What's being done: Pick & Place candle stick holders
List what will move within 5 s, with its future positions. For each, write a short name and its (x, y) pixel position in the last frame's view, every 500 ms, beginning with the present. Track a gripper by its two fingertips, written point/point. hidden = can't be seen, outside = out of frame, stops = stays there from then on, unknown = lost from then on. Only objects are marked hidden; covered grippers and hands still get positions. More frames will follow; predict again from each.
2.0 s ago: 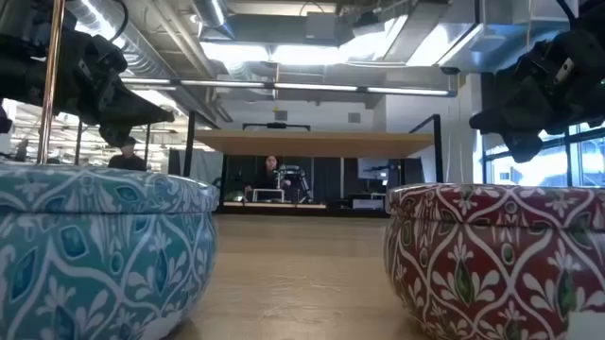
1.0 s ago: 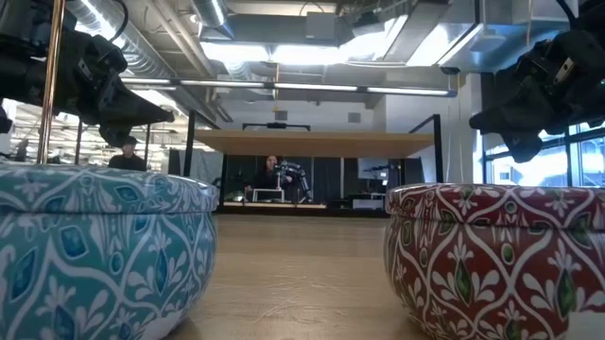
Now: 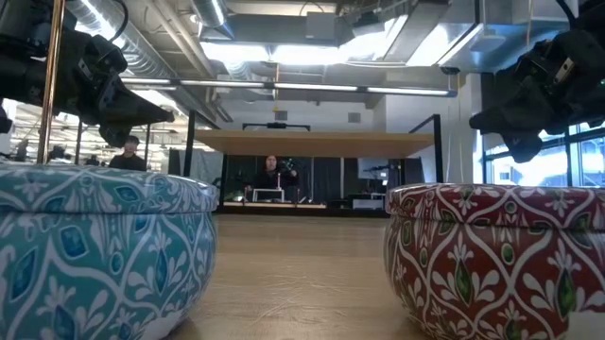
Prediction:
robot's left gripper: (167, 118)/(167, 118) (167, 118)/(167, 118) (172, 105)/(172, 105) (170, 17)/(170, 17) outside (215, 16)/(215, 16) (215, 25)/(215, 25) (212, 39)/(212, 39) (198, 66)/(198, 66) (190, 79)/(190, 79) (193, 81)/(193, 81)
robot's right gripper: (469, 126)/(469, 126) (462, 92)/(462, 92) (462, 52)/(462, 52) outside outside outside (375, 34)/(375, 35) (364, 10)/(364, 10) (370, 7)/(370, 7) (452, 25)/(460, 43) outside

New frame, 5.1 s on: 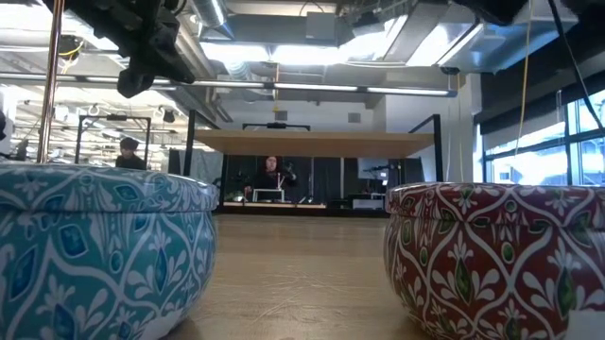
robot's left gripper: (193, 81)/(193, 81) (198, 71)/(198, 71) (204, 62)/(204, 62) (215, 32)/(215, 32) (212, 22)/(212, 22) (211, 22)/(211, 22) (211, 23)/(211, 23) (210, 24)/(210, 24) (209, 26)/(209, 26) (211, 26)/(211, 26) (219, 23)/(219, 23)
robot's right gripper: outside (557, 86)/(579, 111) (421, 26)/(439, 66) outside outside outside outside outside outside outside (544, 66)/(546, 69)

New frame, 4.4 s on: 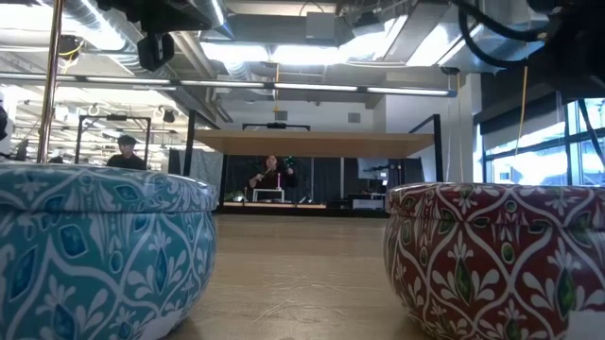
black candlestick holder: hidden hidden hidden (288, 13) (284, 9) (282, 9) (277, 11) (274, 12) (271, 13) hidden hidden
robot's left gripper: (210, 27)/(210, 27) (218, 26)/(218, 26) outside outside outside outside outside (306, 1)/(301, 11) (303, 21)/(303, 22) (286, 26)/(286, 26) outside
robot's right gripper: outside outside (373, 22)/(375, 24) outside outside outside outside outside outside outside outside

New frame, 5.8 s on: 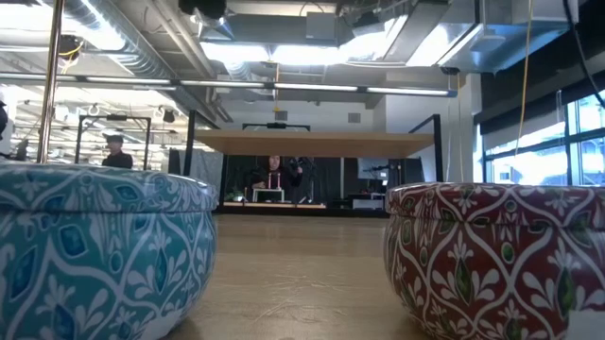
black candlestick holder: (212, 4) (222, 16) (269, 36) (328, 60) (334, 75) (331, 76) (329, 77) (320, 77) stops
robot's left gripper: outside (246, 9)/(246, 9) (284, 52)/(284, 52) (344, 73)/(345, 73) (348, 86)/(348, 86) (347, 104)/(347, 104) (343, 110)/(344, 110) (345, 109)/(349, 104) (335, 107)/(340, 102) (321, 110)/(327, 104) (309, 112)/(315, 107)

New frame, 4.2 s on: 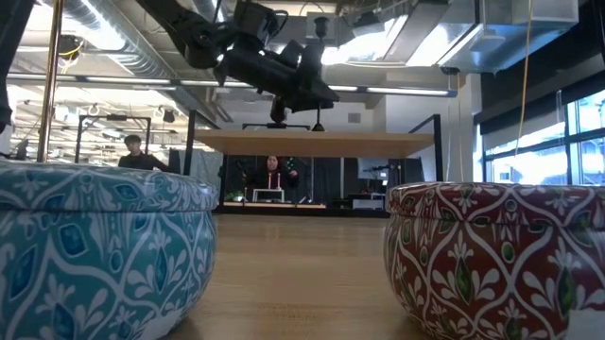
robot's left gripper: (333, 104)/(337, 98) (317, 108)/(323, 103) (308, 117)/(313, 112) (311, 118)/(311, 117) (311, 122)/(311, 122) (318, 128)/(318, 128) (319, 131)/(319, 131) (320, 124)/(320, 124) (321, 87)/(321, 87) (255, 88)/(255, 88) (207, 79)/(207, 79)

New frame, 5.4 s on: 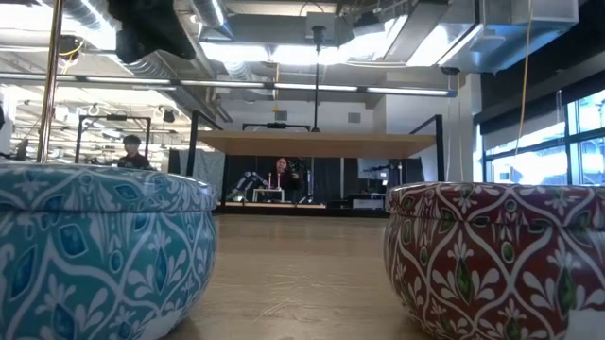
red patterned candle tin: (505, 265) (505, 265) (505, 265) (505, 265) (505, 265) (509, 265) (517, 265) (513, 264) (506, 263) (464, 249) (412, 233)
robot's left gripper: (193, 57)/(193, 57) (191, 42)/(191, 42) (183, 32)/(183, 31) (176, 25)/(176, 25) (175, 24)/(175, 24) (169, 21)/(169, 21) outside outside stops
robot's right gripper: outside outside/(463, 22) outside/(494, 91) (491, 89)/(486, 179) (426, 124)/(445, 181) (453, 144)/(429, 169) (587, 219)/(434, 214) (545, 328)/(451, 271) outside/(466, 283) (512, 320)/(474, 285) (371, 269)/(423, 271)

